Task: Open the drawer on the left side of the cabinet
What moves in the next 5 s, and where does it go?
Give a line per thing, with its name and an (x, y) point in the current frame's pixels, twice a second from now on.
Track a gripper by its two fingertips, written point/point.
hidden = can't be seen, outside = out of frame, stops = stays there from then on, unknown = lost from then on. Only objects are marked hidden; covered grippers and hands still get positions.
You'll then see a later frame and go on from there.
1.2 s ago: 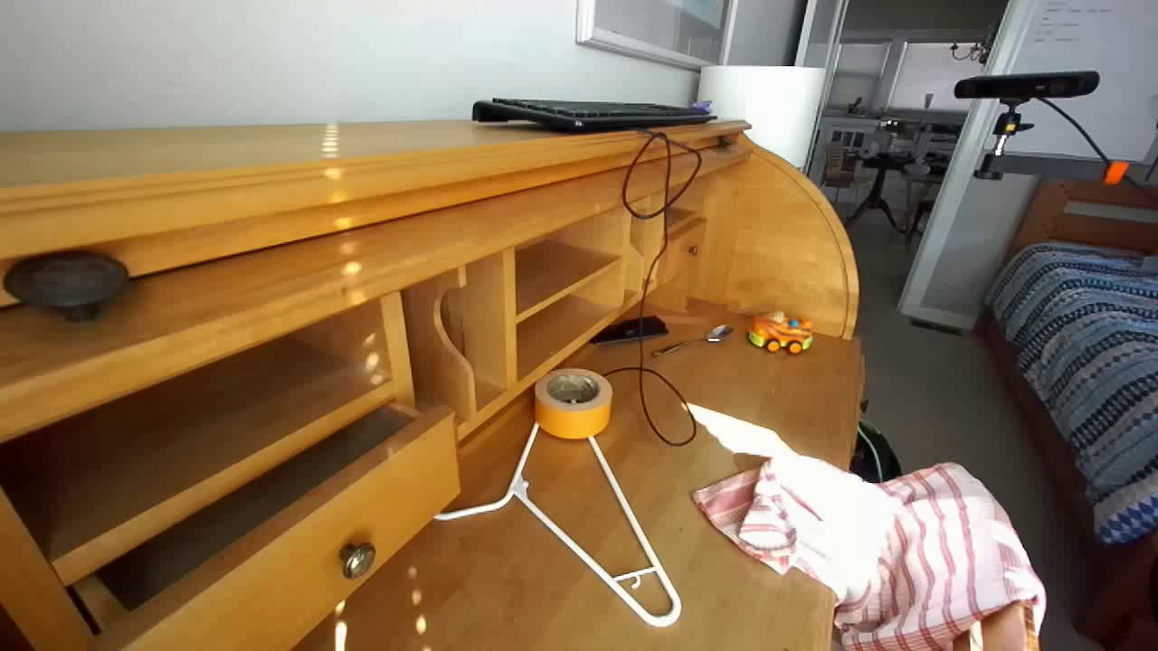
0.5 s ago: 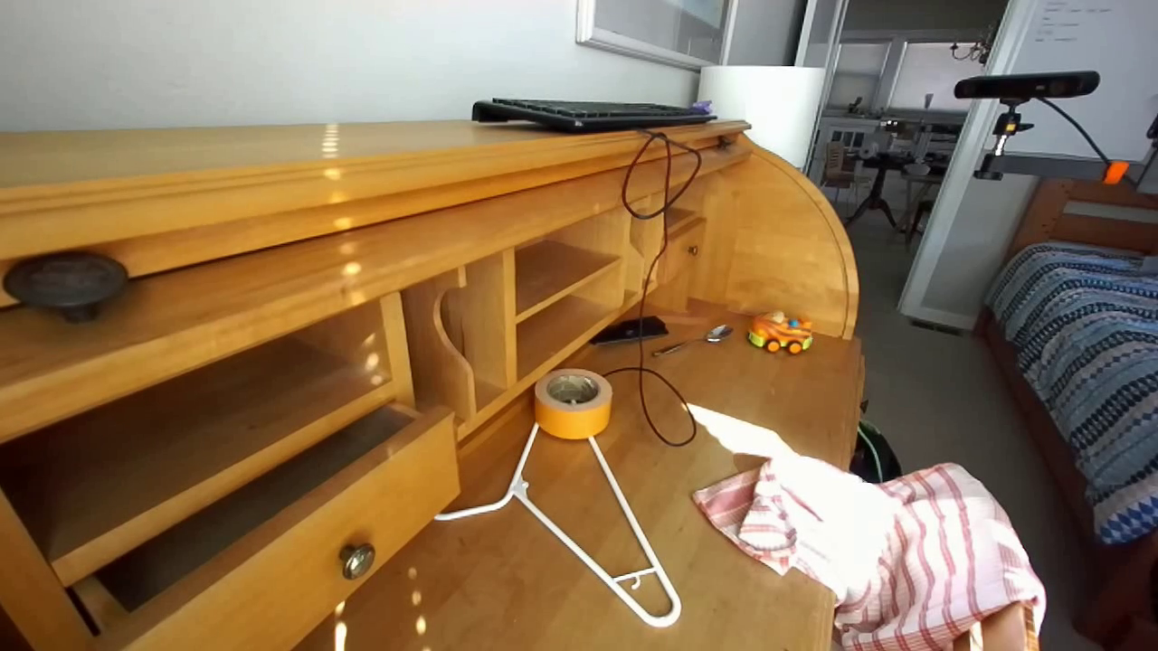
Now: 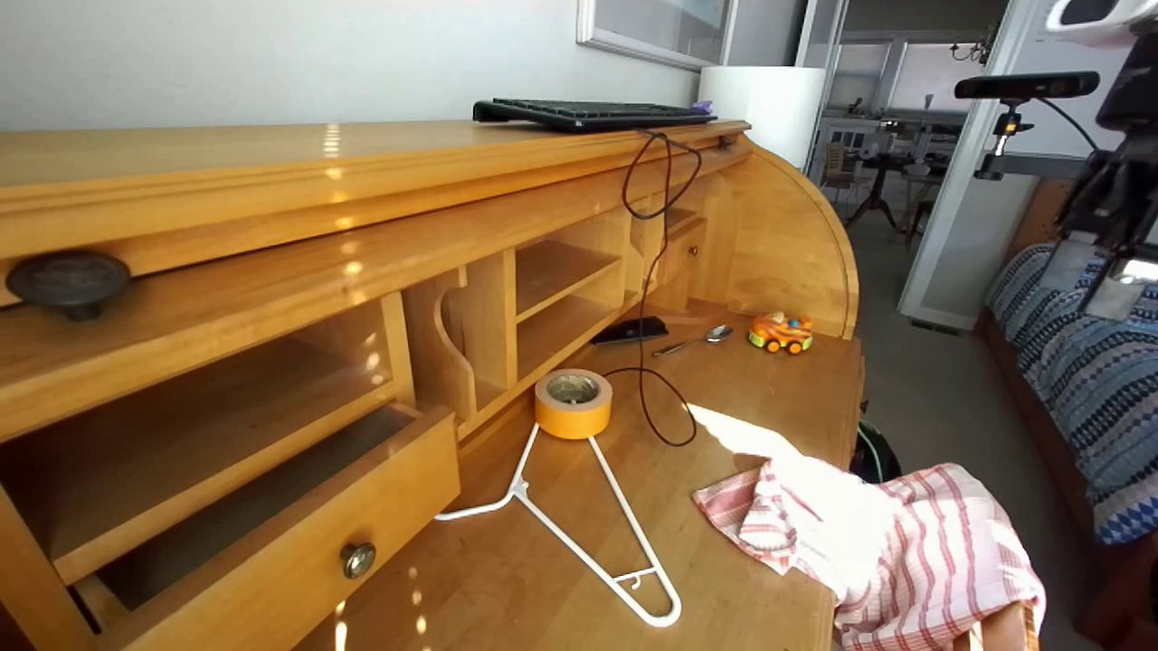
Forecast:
gripper: (1047, 291)/(1091, 320) (871, 385)/(889, 434) (712, 418)/(708, 483) (642, 446)/(628, 522) (622, 444)/(599, 518) (510, 454)/(454, 529) (420, 502)/(321, 595) (402, 508)/(286, 600) (370, 547)/(314, 592) (359, 553)/(328, 579) (370, 565)/(339, 593)

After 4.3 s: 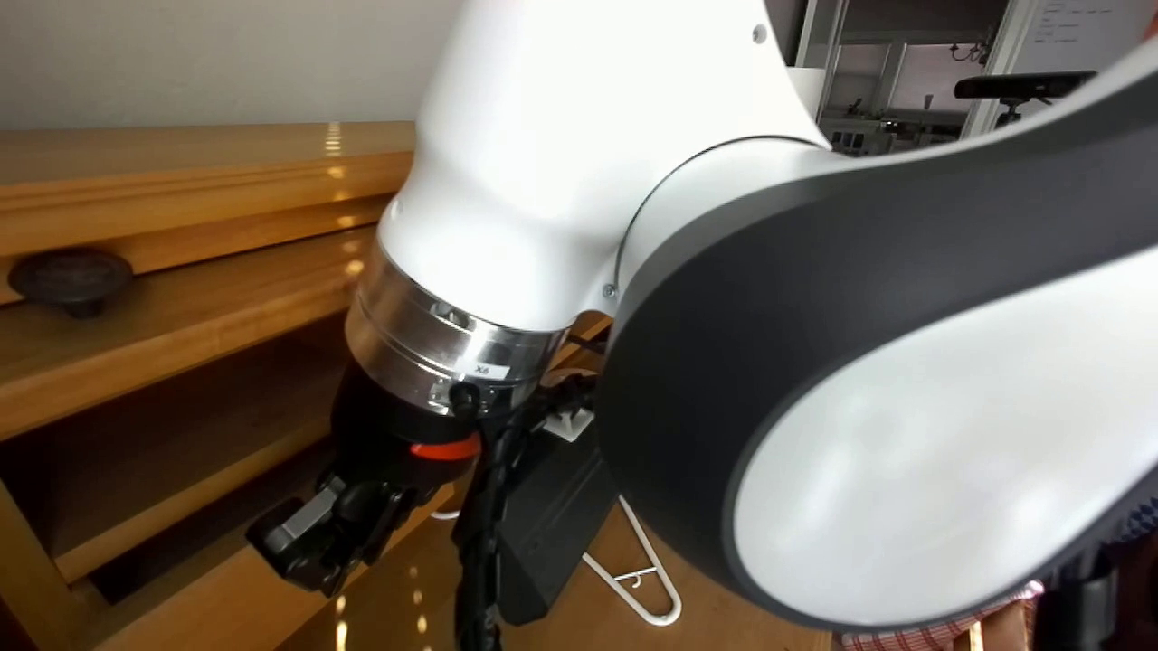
wooden drawer with metal knob: (268, 528) (272, 533) (277, 537) (284, 544) (293, 552) stops
gripper: (360, 553)/(328, 578) (363, 559)/(332, 586) (377, 570)/(346, 600) (394, 574)/(366, 606) (401, 581)/(373, 614) (409, 587)/(382, 621) (412, 586)/(384, 623) (444, 575)/outside (520, 523)/(423, 649) (580, 305)/(517, 338) (570, 184)/(552, 165)

